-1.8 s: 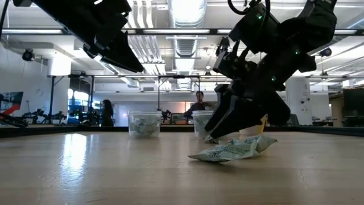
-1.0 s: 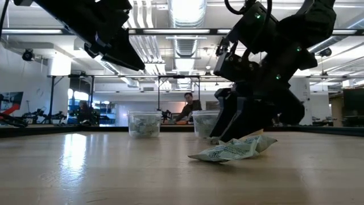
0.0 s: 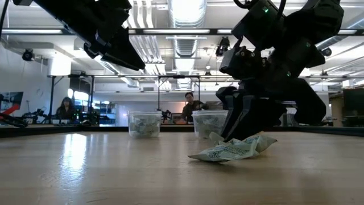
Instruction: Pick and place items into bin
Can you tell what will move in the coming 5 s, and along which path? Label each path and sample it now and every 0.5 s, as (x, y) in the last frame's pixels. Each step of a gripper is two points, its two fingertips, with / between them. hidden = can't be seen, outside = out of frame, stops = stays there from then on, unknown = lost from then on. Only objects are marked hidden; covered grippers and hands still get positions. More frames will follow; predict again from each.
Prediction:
white packet with green print: (222, 140) (218, 122) (213, 105) (210, 92) (213, 101) (216, 109) stops
white packet with green print: (219, 154) (219, 154) (219, 154) (219, 154) (219, 154) (219, 154) (219, 154) (219, 154) (230, 154) (233, 151) (222, 123)
robot's left gripper: (138, 67)/(142, 66) (138, 67)/(142, 66) (138, 67)/(142, 66) (138, 67)/(142, 66) (138, 69)/(143, 69) (141, 69)/(145, 67) (192, 53)/(188, 42) (223, 101)/(220, 95) (212, 145)/(206, 149) (207, 149)/(206, 151) (204, 129)/(204, 129)
robot's right gripper: (228, 144)/(224, 142) (223, 122)/(222, 122) (213, 76)/(213, 75) (212, 99)/(212, 99) (212, 106)/(212, 104) (216, 96)/(215, 93) (259, 49)/(250, 52) (281, 59)/(269, 62) (278, 56)/(268, 58) stops

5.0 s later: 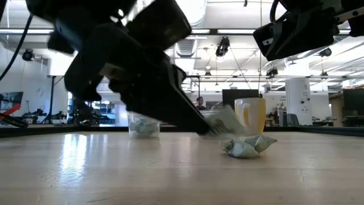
white packet with green print: (222, 123) (169, 55) (143, 87) (144, 95) (151, 103) (146, 110) stops
robot's left gripper: (204, 129)/(204, 129) (160, 57)/(160, 57) (132, 79)/(132, 79) (132, 93)/(133, 93) (142, 98)/(142, 99) (139, 99)/(140, 101) (143, 87)/(145, 90) (144, 108)/(145, 111) (149, 100)/(150, 103) (165, 85)/(165, 86) (178, 65)/(176, 64)

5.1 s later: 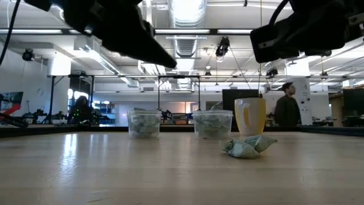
white packet with green print: (260, 143) (260, 143) (260, 143) (260, 144) (253, 130) (222, 85) (209, 88) (212, 113) (207, 107) stops
robot's left gripper: (174, 65)/(173, 64) (152, 83)/(151, 83) (148, 86)/(146, 86) (147, 86)/(145, 87) (147, 87)/(146, 87) (147, 86)/(146, 87) (149, 85)/(147, 85) (150, 84)/(148, 84) (152, 81)/(150, 80) (153, 79)/(152, 78) (155, 77)/(154, 76)
robot's right gripper: (283, 48)/(276, 50) (293, 92)/(278, 94) (276, 131)/(246, 129) (273, 153)/(247, 147) (255, 134)/(249, 133) (223, 86)/(223, 86) (207, 88)/(206, 87) (209, 116)/(209, 116) (207, 109)/(207, 109) (208, 111)/(207, 110) (214, 93)/(212, 92)

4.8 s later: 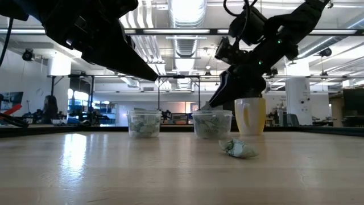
white packet with green print: (238, 149) (238, 149) (238, 149) (239, 149) (241, 149) (243, 148) (236, 128) (195, 92) (165, 85) (157, 96) (148, 107)
robot's left gripper: (154, 77)/(153, 76) (172, 57)/(171, 54) (227, 97)/(227, 97) (226, 129)/(226, 131) (223, 144)/(223, 148) (224, 144)/(224, 146) (225, 135)/(225, 135) (182, 86)/(182, 86) (139, 88)/(139, 88) (127, 104)/(127, 104) (136, 102)/(136, 102)
robot's right gripper: (211, 106)/(209, 105) (225, 76)/(223, 77) (267, 58)/(257, 62) (277, 64)/(268, 67) (277, 64)/(268, 67) (276, 65)/(269, 67) (278, 68)/(271, 70) (278, 69)/(272, 71) (280, 72)/(273, 74) (277, 71)/(271, 73) (275, 70)/(269, 71)

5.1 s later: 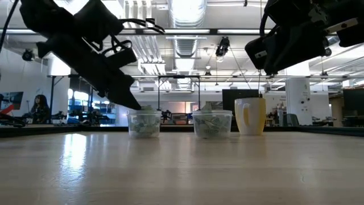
robot's left gripper: (136, 106)/(136, 106) (142, 105)/(143, 106) (148, 92)/(151, 94) (150, 105)/(153, 107) (149, 111)/(152, 111) (152, 90)/(155, 90) (150, 43)/(151, 41) (127, 33)/(125, 29) (110, 37)/(107, 33) (99, 43)/(95, 40) (89, 41)/(83, 38)
robot's right gripper: (275, 69)/(268, 71) (274, 69)/(268, 70) (275, 70)/(268, 72) (273, 69)/(267, 70) (273, 69)/(267, 70) (267, 62)/(261, 64) (255, 32)/(250, 34) (282, 12)/(278, 14) (297, 26)/(293, 29) (297, 37)/(293, 40) (295, 46)/(292, 47)

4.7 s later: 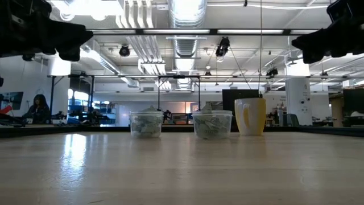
robot's left gripper: (94, 42)/(89, 39) (88, 42)/(81, 39) (88, 47)/(82, 43) (89, 54)/(83, 50) (90, 61)/(83, 57) (90, 65)/(84, 62) stops
robot's right gripper: (296, 41)/(293, 44) (292, 47)/(289, 49) (290, 51)/(286, 52) stops

